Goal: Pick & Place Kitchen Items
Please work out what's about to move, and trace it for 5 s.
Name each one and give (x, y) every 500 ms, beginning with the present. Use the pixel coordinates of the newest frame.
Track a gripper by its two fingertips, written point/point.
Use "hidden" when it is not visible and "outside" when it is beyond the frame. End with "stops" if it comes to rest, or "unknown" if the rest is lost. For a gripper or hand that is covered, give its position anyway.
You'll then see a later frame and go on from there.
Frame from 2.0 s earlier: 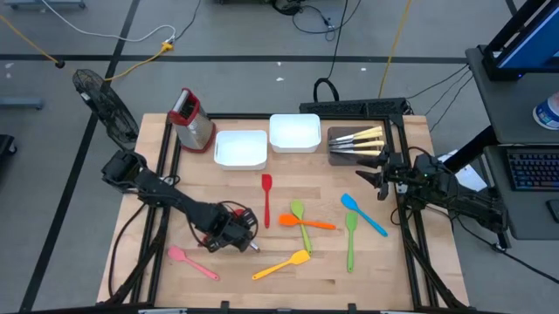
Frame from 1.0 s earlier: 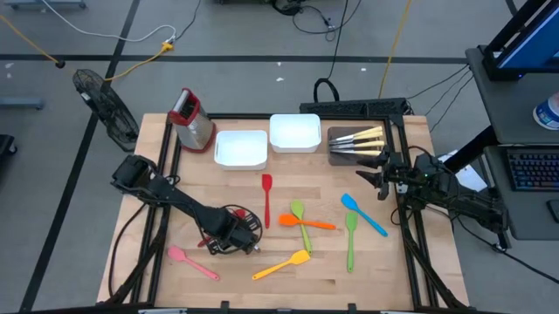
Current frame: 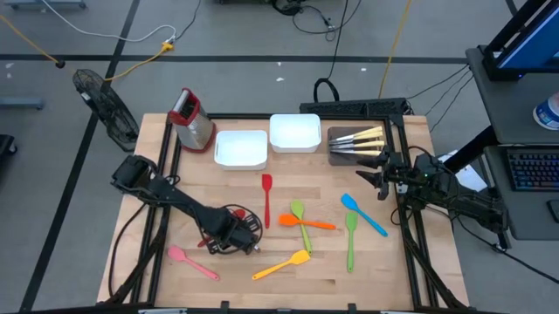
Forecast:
brown wooden spoon: (238, 234) (234, 236) (236, 233) (238, 230) (248, 208) (263, 173) hidden hidden hidden (254, 145) (256, 146)
robot's left gripper: (235, 239)/(246, 233) (234, 236)/(238, 235) (234, 236)/(235, 236) (233, 236)/(234, 236) (263, 211)/(263, 211) (273, 175)/(273, 174) (279, 144)/(279, 143) (271, 145)/(272, 144) (260, 140)/(260, 139) (256, 145)/(256, 144) (258, 145)/(259, 143)

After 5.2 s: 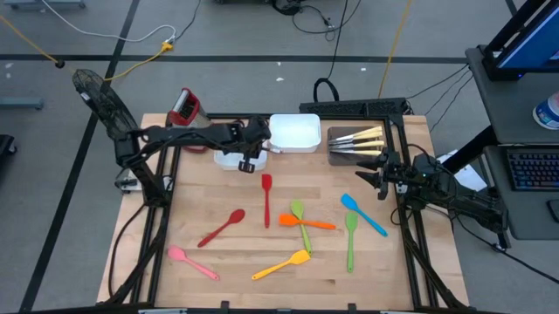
robot's left gripper: (261, 147)/(261, 145) (262, 148)/(262, 146) (264, 146)/(264, 144) (262, 153)/(265, 145) (252, 150)/(255, 141) (247, 163)/(255, 156) (245, 195)/(255, 191) (231, 208)/(241, 211) (199, 217)/(207, 224) (198, 226)/(206, 233) (202, 235)/(210, 242)
robot's right gripper: (355, 172)/(356, 164) (355, 172)/(356, 164) (355, 172)/(356, 164) (355, 172)/(356, 164) (355, 173)/(356, 166) (355, 174)/(356, 166) (356, 182)/(355, 174) (357, 182)/(355, 175) (356, 179)/(355, 172) stops

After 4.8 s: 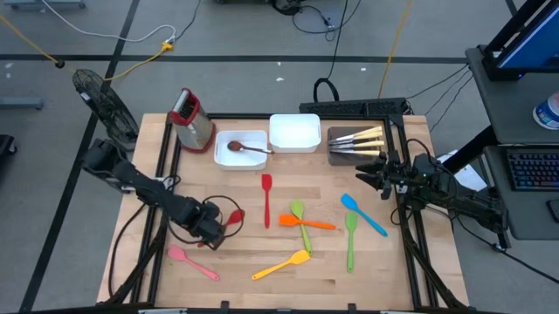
red silicone spoon: (222, 228) (222, 228) (222, 229) (228, 225) (250, 207) (264, 183) (266, 171) (267, 159) stops
robot's left gripper: (200, 231)/(208, 237) (202, 239)/(210, 246) (204, 242)/(209, 245) (223, 240)/(225, 241) (253, 229)/(254, 230) (274, 199)/(274, 199) (277, 183)/(278, 183) (278, 174)/(279, 175) (278, 180)/(279, 181) stops
robot's right gripper: (356, 174)/(355, 168) (355, 174)/(355, 168) (355, 175)/(355, 169) (355, 175)/(355, 169) (355, 174)/(355, 168) (355, 175)/(350, 170) (331, 183)/(327, 175) (299, 178)/(297, 167) (280, 173)/(279, 157) (273, 176)/(271, 161) (268, 176)/(266, 162)

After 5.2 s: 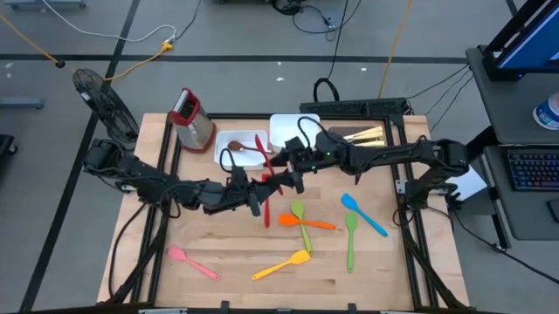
red silicone spoon: (269, 164) (270, 167) (270, 167) (271, 169) (276, 166) (282, 158) (285, 150) (278, 145) (269, 141) (266, 142) (261, 139)
robot's left gripper: (279, 183)/(279, 184) (279, 186)/(280, 187) (279, 186)/(280, 187) (279, 186)/(280, 189) (277, 189)/(280, 194) (273, 197)/(276, 202) (251, 191)/(254, 195) (236, 184)/(238, 190) (235, 182)/(237, 187) (234, 168)/(238, 173) (236, 153)/(238, 154)
robot's right gripper: (265, 178)/(263, 166) (262, 182)/(260, 175) (265, 181)/(264, 179) (265, 182)/(265, 180) (269, 180)/(269, 178) (278, 171)/(278, 169) (284, 153)/(284, 151) (278, 147)/(278, 145) (274, 145)/(274, 143) (271, 147)/(272, 145) (265, 142)/(266, 140)

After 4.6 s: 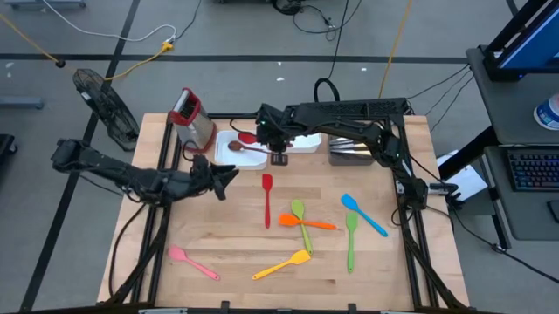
red silicone spoon: (266, 142) (259, 138) (259, 141) (259, 144) (258, 145) (256, 148) (253, 151) (252, 153) (250, 152) stops
robot's left gripper: (236, 165)/(239, 170) (236, 151)/(239, 151) (247, 148)/(249, 147) (253, 146)/(255, 146) (254, 148)/(257, 147) (253, 146)/(256, 146) (254, 147)/(256, 147) (256, 149)/(257, 149) (252, 150)/(253, 150) (248, 144)/(248, 144) (250, 147)/(250, 146)
robot's right gripper: (270, 147)/(270, 145) (263, 141)/(264, 139) (258, 144)/(259, 142) (261, 154)/(262, 152) (261, 153)/(261, 151) (258, 159)/(259, 157) (255, 164)/(255, 162) (255, 167)/(255, 165) (270, 171)/(271, 161) (290, 165)/(291, 156) (291, 138)/(291, 128)

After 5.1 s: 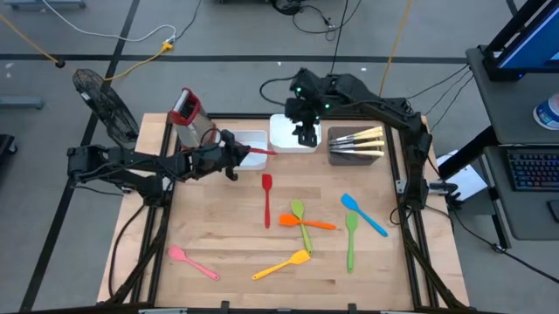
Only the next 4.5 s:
robot's left gripper: (251, 148)/(251, 147) (250, 147)/(250, 146) (249, 151)/(249, 150) (247, 152)/(247, 151) (252, 152)/(253, 150) (254, 147)/(254, 145) (253, 147)/(253, 144) (252, 143)/(253, 141) (251, 142)/(251, 139) (253, 143)/(252, 133)

